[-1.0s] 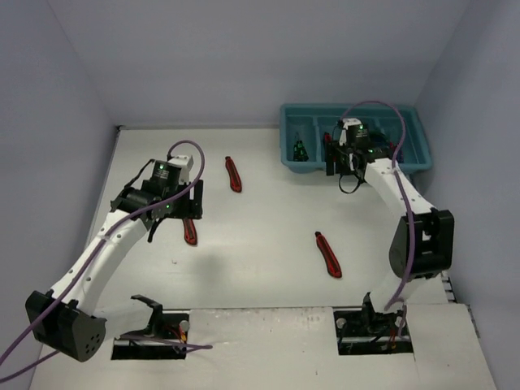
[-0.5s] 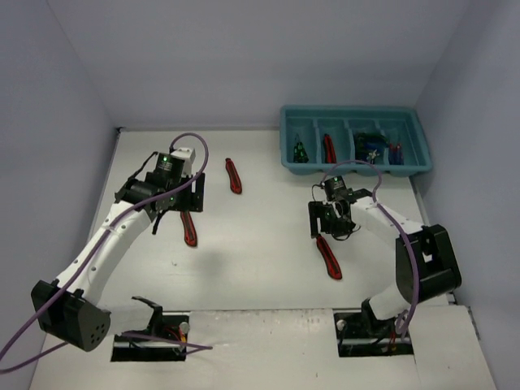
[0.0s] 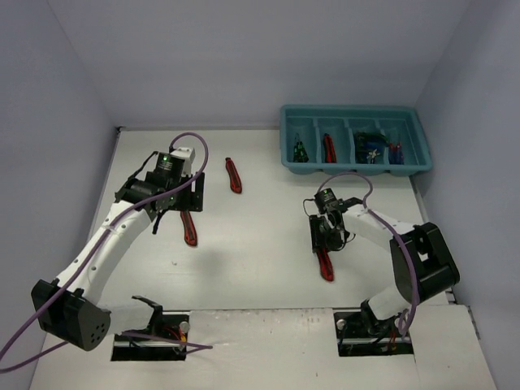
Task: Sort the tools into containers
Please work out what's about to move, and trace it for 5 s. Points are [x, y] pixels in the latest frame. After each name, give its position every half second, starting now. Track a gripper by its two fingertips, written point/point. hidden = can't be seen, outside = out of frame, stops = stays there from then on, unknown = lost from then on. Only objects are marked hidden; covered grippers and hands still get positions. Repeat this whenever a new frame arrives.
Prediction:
red and black utility knife: [323, 258] [307, 202] [335, 129] [337, 147] hidden hidden [337, 147] stops
red and black utility knife: [188, 226] [188, 226] [188, 226] [190, 224] [204, 214] [218, 204] [261, 192] [274, 187] [279, 179] [318, 136] [328, 137]
robot's left gripper: [175, 202]/[200, 204] [173, 202]/[198, 204] [172, 214]/[197, 213] [172, 220]/[195, 216] [183, 221]/[195, 219] [205, 204]/[213, 201] [257, 185]/[264, 182] [268, 180]/[275, 176] [269, 174]/[279, 169] [196, 183]/[218, 174] [180, 207]/[204, 201]
robot's right gripper: [314, 251]/[325, 251] [300, 189]/[309, 188] [331, 118]/[340, 119] [329, 130]/[347, 131] [335, 143]/[357, 144] [298, 187]/[317, 184] [271, 186]/[287, 180] [264, 191]/[279, 184] [270, 186]/[275, 184] [310, 143]/[315, 143] [322, 137]/[336, 137]

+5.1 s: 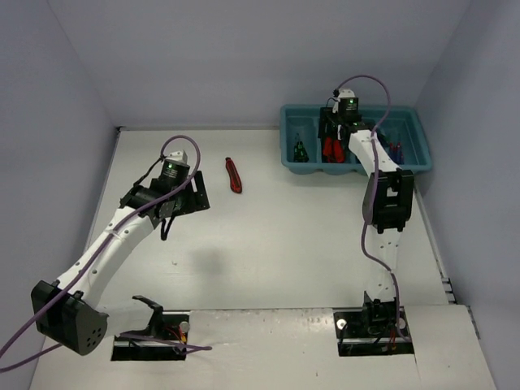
red and black utility knife: [233, 175] [233, 175] [233, 175] [239, 174] [263, 168] [272, 168] [284, 165] [316, 146] [334, 145] stops
robot's left gripper: [181, 208]/[205, 202] [196, 195]/[219, 191] [217, 183]/[237, 177] [229, 176]/[236, 173] [257, 171]/[264, 167] [270, 166]/[276, 162] [273, 169]/[280, 165] [216, 168]/[237, 161] [180, 193]/[204, 190] [172, 180]/[197, 179] [148, 183]/[176, 180]
robot's right gripper: [320, 133]/[337, 133] [275, 157]/[297, 153] [298, 188]/[323, 187] [297, 197]/[323, 196] [273, 188]/[297, 185] [264, 185]/[284, 181] [272, 180]/[279, 179] [311, 159]/[317, 159] [330, 141]/[343, 142] [341, 135]/[368, 136] [376, 170]/[415, 177]

